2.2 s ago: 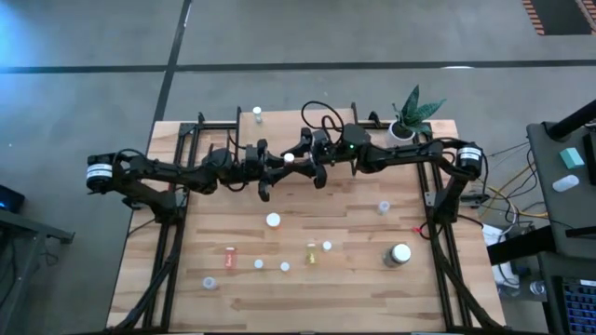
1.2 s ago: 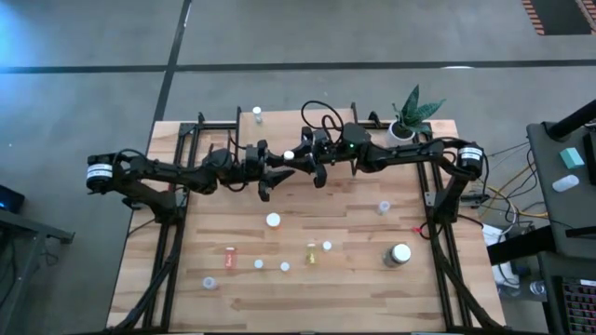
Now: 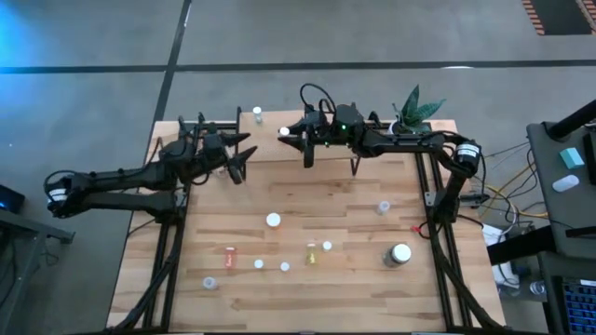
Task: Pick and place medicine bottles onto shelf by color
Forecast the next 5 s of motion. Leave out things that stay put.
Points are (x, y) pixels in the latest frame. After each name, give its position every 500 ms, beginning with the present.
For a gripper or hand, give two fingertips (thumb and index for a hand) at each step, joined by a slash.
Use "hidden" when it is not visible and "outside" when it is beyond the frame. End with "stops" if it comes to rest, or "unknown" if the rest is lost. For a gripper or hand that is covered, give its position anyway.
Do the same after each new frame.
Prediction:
small red bottle with white cap: (285, 136) (273, 120) (272, 113) stops
operator's hand: outside (304, 332)/(301, 325) outside outside (303, 315)/(304, 302) (303, 315)/(304, 302) (303, 314)/(304, 301) (305, 314)/(307, 301) (309, 316)/(311, 303) (312, 317)/(315, 304) outside
robot's left gripper: (249, 134)/(255, 145) (238, 134)/(245, 144) (235, 135)/(242, 145) (237, 135)/(244, 145) (237, 136)/(244, 146) (239, 137)/(246, 146) (239, 136)/(245, 146) (239, 136)/(245, 146) (239, 136)/(245, 145) (239, 136)/(246, 146) (244, 143)/(248, 153)
robot's right gripper: (279, 136)/(279, 130) (267, 119)/(268, 115) (268, 110)/(270, 106) (269, 110)/(271, 106) (270, 114)/(271, 109) (270, 115)/(271, 111) (270, 118)/(273, 110) (269, 119)/(274, 107) (271, 116)/(276, 103) (277, 110)/(283, 95) (302, 143)/(304, 126)

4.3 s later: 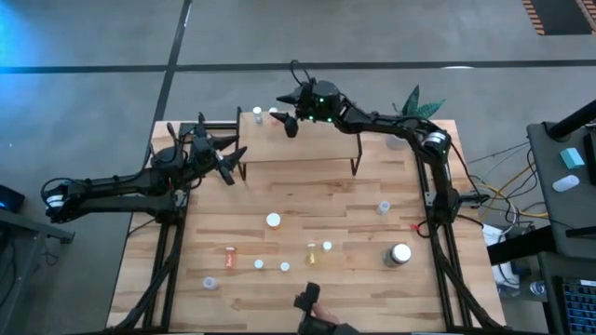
orange pill bottle with white cap: (274, 221) (274, 221) (274, 221) (274, 221) (274, 221) (274, 221) (274, 221) (274, 221) (272, 209) (265, 183) (259, 151)
robot's left gripper: (239, 136)/(245, 146) (242, 140)/(247, 150) (248, 149)/(252, 160) (263, 179)/(266, 191) (273, 214)/(274, 225) (273, 207)/(276, 226) (274, 209)/(275, 227) (275, 215)/(275, 226) (275, 210)/(275, 221) (264, 175)/(265, 186) (258, 136)/(261, 148)
robot's right gripper: (272, 111)/(278, 98) (291, 128)/(294, 112) (323, 161)/(324, 144) (346, 186)/(344, 167) (346, 190)/(344, 171) (345, 191)/(343, 172) stops

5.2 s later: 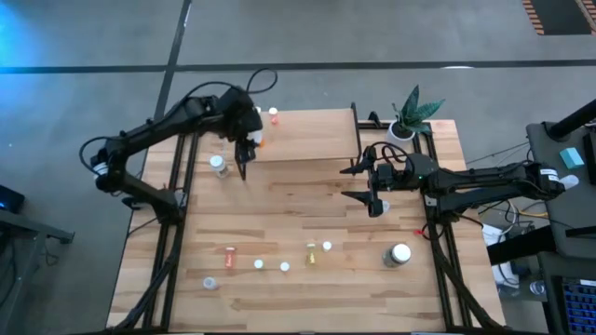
robot's left gripper: (254, 133)/(257, 144) (253, 126)/(256, 137) (255, 128)/(258, 139) (257, 123)/(260, 134) (253, 123)/(258, 137) (243, 107)/(250, 123) (239, 124)/(247, 141) (243, 145)/(247, 162) (245, 147)/(249, 164) (247, 149)/(251, 166) (241, 154)/(242, 173)

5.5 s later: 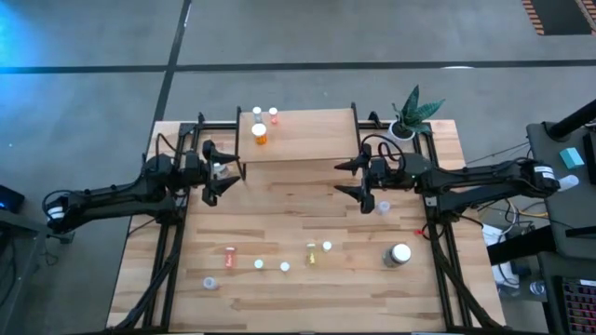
small translucent white bottle: (383, 207) (383, 207) (383, 207) (383, 207) (383, 207) (383, 207) (383, 207) (383, 207) (383, 207) (379, 204) (370, 195)
robot's right gripper: (334, 185)/(334, 168) (335, 183)/(335, 166) (337, 185)/(336, 167) (362, 191)/(364, 175) (387, 203)/(393, 190) (386, 207)/(394, 196) (382, 208)/(391, 197) (382, 208)/(390, 199) (383, 209)/(389, 202) (379, 207)/(383, 202) (365, 199)/(369, 193)

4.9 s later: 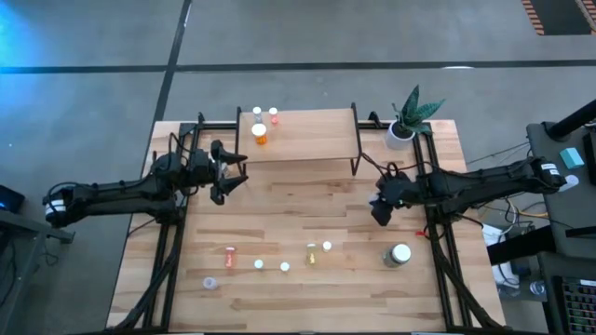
small translucent white bottle: (374, 200) (352, 173) (331, 130) hidden hidden hidden (340, 114) stops
robot's right gripper: (370, 203)/(374, 197) (352, 177)/(355, 170) (327, 133)/(330, 126) (339, 107)/(344, 102) (336, 112)/(341, 108) (337, 115)/(343, 108) (343, 110)/(351, 102) (355, 165)/(357, 151) (386, 233)/(388, 213) (398, 248)/(407, 228) (400, 259)/(410, 241)

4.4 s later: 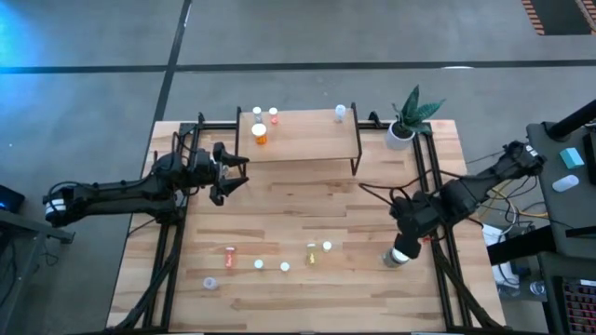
large green-labelled bottle with white cap: (397, 255) (396, 256) (395, 256) (396, 255) (400, 252) (402, 252) (400, 251) (379, 235) (362, 214) (345, 194) (332, 166)
robot's right gripper: (397, 244)/(405, 224) (399, 260)/(408, 241) (395, 262)/(404, 242) (393, 261)/(402, 242) (399, 258)/(409, 239) (404, 258)/(412, 243) (401, 259)/(408, 243) (380, 243)/(385, 227) (364, 220)/(368, 203) (351, 204)/(354, 187) (337, 172)/(340, 156)

